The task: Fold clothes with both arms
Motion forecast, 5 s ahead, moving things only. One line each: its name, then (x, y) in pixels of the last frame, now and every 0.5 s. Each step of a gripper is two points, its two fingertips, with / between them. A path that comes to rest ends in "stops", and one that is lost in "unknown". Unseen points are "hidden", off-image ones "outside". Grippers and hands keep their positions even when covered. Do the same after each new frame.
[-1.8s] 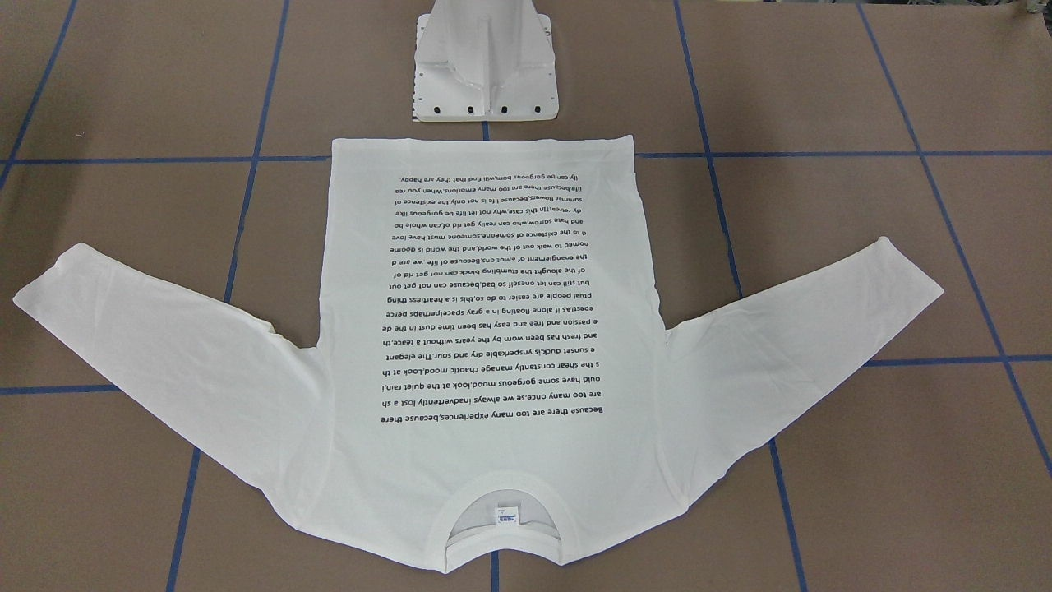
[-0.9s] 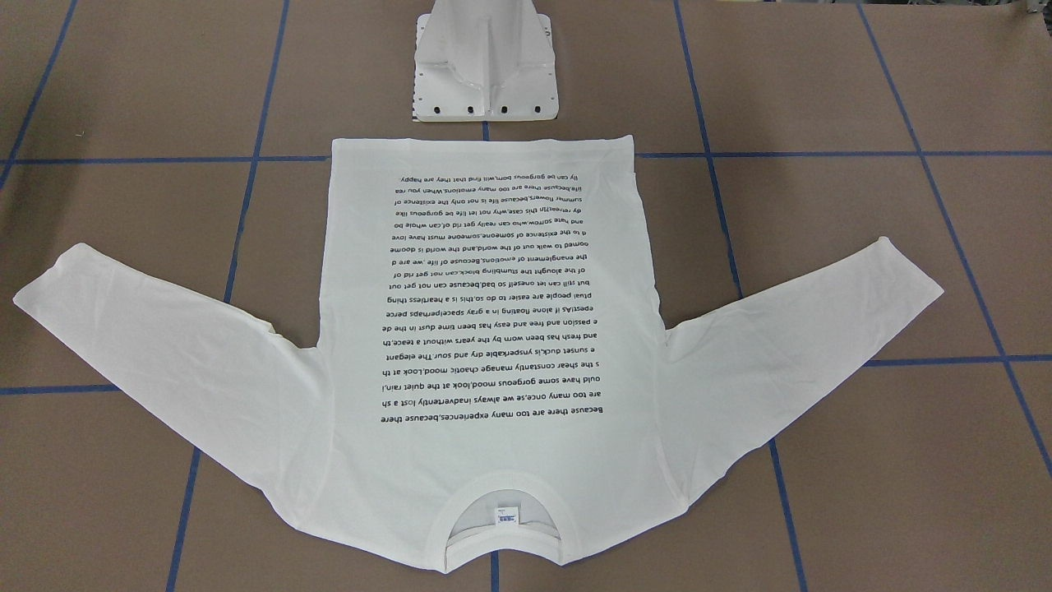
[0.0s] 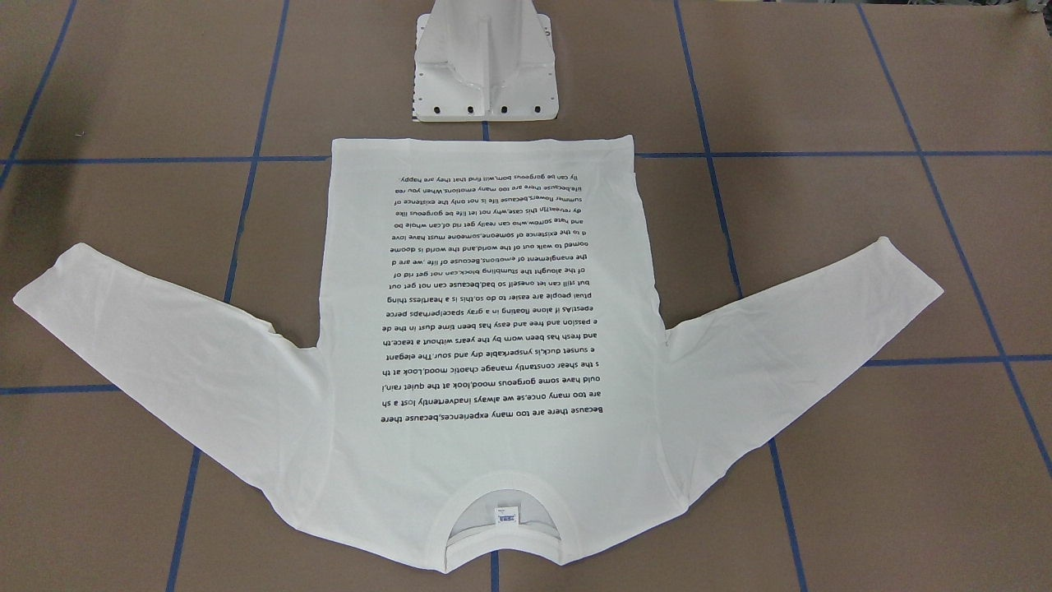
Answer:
white long-sleeve shirt with black text: (488, 357) (488, 357) (488, 357) (488, 357) (490, 357) (494, 359) (498, 361) (504, 362) (516, 362) (521, 360) (525, 359)
robot's right gripper: outside (22, 275)/outside (35, 294)/outside (41, 302)/(3, 300) (44, 300)/(14, 298) (39, 301)/(35, 301) (64, 342)/(63, 342) (189, 400)/(188, 400) (372, 405)/(371, 405) (494, 392)/(493, 392) (546, 368)/(545, 368)

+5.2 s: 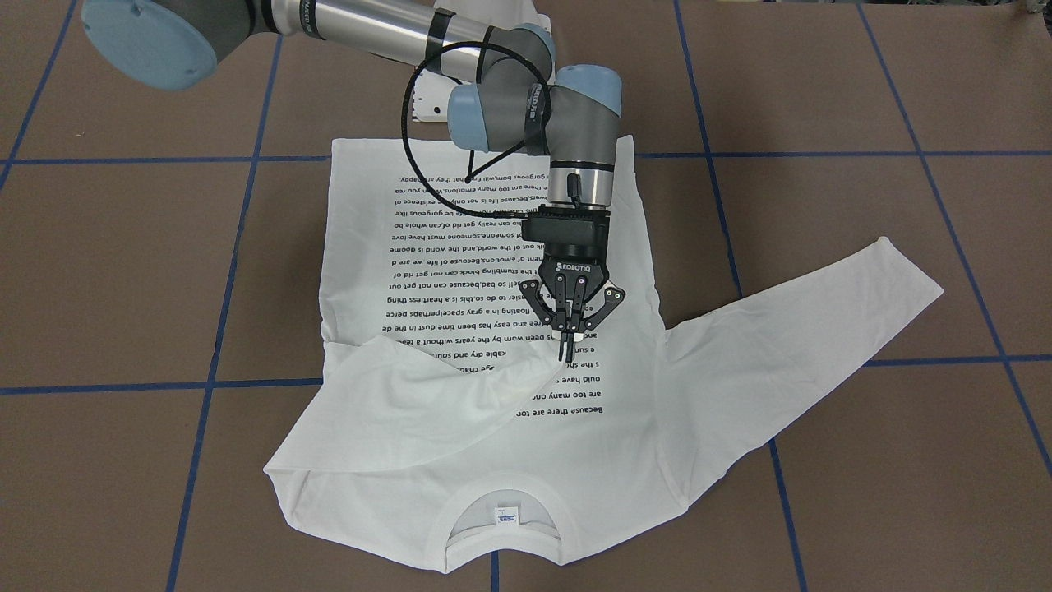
robot's left gripper: outside outside outside outside outside outside/(990, 238) (981, 266)/(923, 245) (940, 259)/(886, 238) (923, 255)/(876, 235) (915, 250)/(871, 230) (915, 254)/(874, 237)
robot's right gripper: (567, 362)/(566, 362) (598, 356)/(596, 355) (638, 364)/(584, 356) (558, 412)/(482, 395) (333, 426)/(245, 425) (139, 353)/(52, 359) (99, 308)/(11, 316) (90, 302)/(3, 308) stops

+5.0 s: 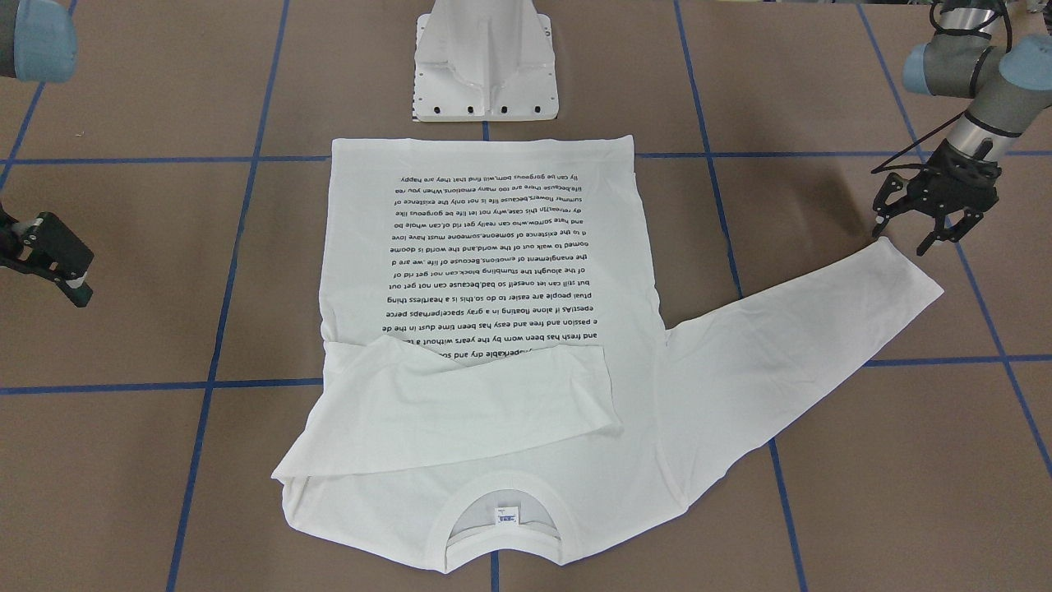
white long-sleeve shirt with black text: (529, 359) (529, 359) (529, 359) (529, 359) (528, 359) (521, 360) (511, 362) (502, 361) (492, 360) stops
robot's left gripper: (915, 253)/(874, 236) (911, 256)/(873, 241) (903, 256)/(868, 242) (891, 254)/(875, 247) (874, 249)/(873, 248) (828, 261)/(827, 260) (715, 311)/(714, 310) (536, 327)/(535, 326) (413, 328)/(411, 327) (390, 307)/(387, 306) (445, 284)/(393, 260)
robot's right gripper: (85, 302)/outside (84, 302)/outside (83, 303)/outside (83, 302)/outside (83, 302)/outside (83, 303)/outside (84, 303)/outside (84, 304)/outside (83, 304)/outside (82, 304)/outside (126, 302)/(41, 309)

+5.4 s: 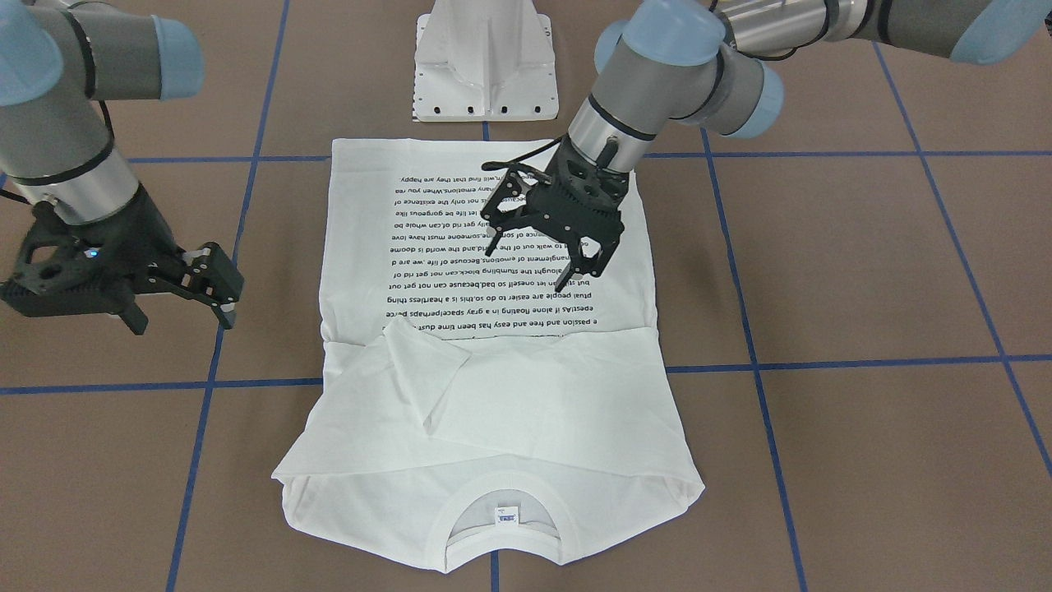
robot's left gripper: (550, 287)/(487, 254) (689, 308)/(627, 268) (729, 309)/(666, 270) (731, 309)/(669, 270) (730, 308)/(668, 269) (730, 307)/(667, 268) (727, 303)/(664, 265) (724, 300)/(661, 261) (723, 294)/(659, 255) (722, 286)/(658, 246) (727, 279)/(661, 238)
robot's right gripper: (226, 323)/(144, 329) (371, 383)/(296, 378) (455, 403)/(388, 393) (459, 394)/(398, 381) (441, 395)/(382, 381) (411, 393)/(352, 380) (351, 412)/(289, 407) (332, 439)/(266, 441) (364, 428)/(294, 431) (399, 407)/(332, 402) (404, 381)/(342, 373)

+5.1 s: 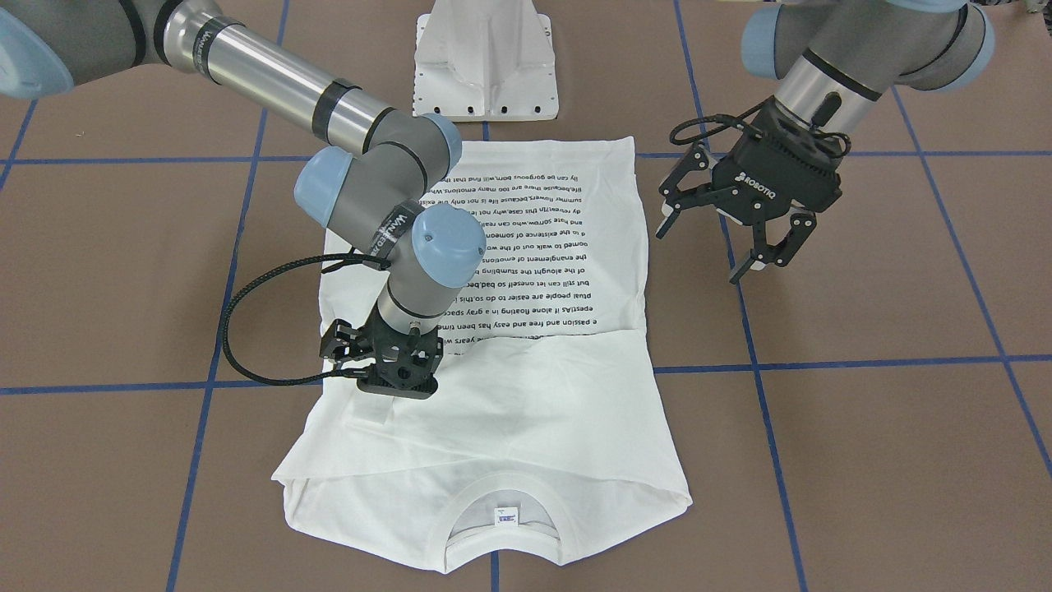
robot's left gripper: (727, 279)/(661, 237) (732, 279)/(666, 239) (737, 280)/(671, 241) (740, 274)/(675, 235) (763, 203)/(703, 170) (710, 146)/(657, 125) (672, 146)/(625, 139) (650, 154)/(629, 153) (644, 147)/(624, 145) (640, 142)/(620, 140) (633, 144)/(614, 141)
robot's right gripper: (400, 378)/(340, 369) (369, 368)/(308, 360) (306, 355)/(241, 349) (299, 307)/(225, 305) (305, 237)/(237, 239) (320, 170)/(260, 172) (335, 152)/(278, 154) stops

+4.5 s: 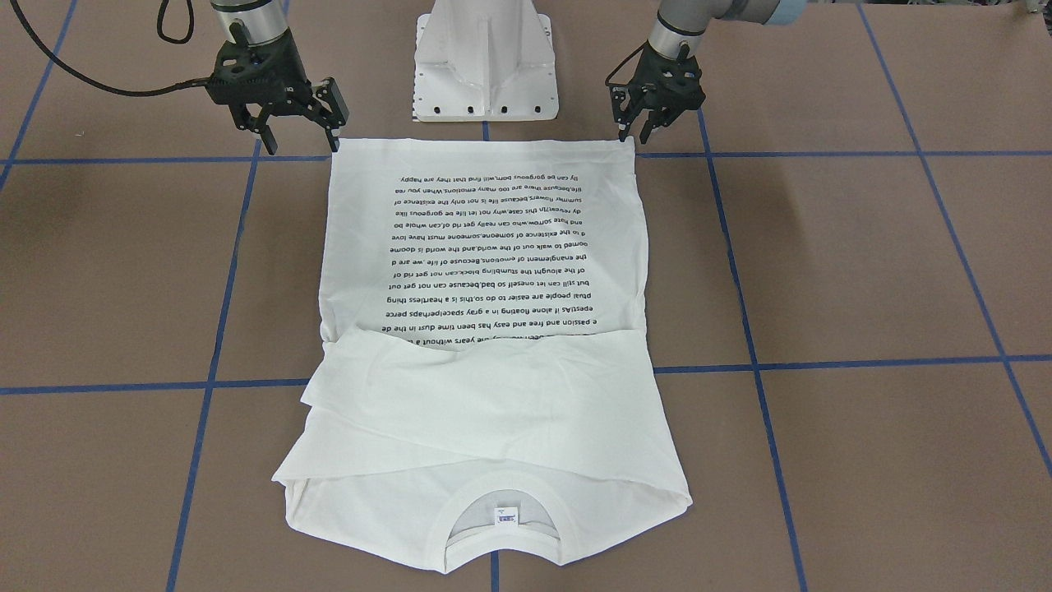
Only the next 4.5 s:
robot's left gripper: (640, 142)/(620, 140) (633, 144)/(614, 142) (630, 146)/(614, 145) (621, 147)/(615, 146) (617, 145)/(615, 145) (606, 123)/(604, 122) (610, 122)/(608, 122) stops
robot's right gripper: (335, 151)/(278, 153) (335, 151)/(278, 153) (335, 151)/(278, 153) (335, 151)/(278, 153) (338, 149)/(281, 152) (354, 137)/(302, 140) (359, 137)/(315, 138) (357, 140)/(317, 140) (354, 141)/(323, 142) (354, 141)/(326, 142)

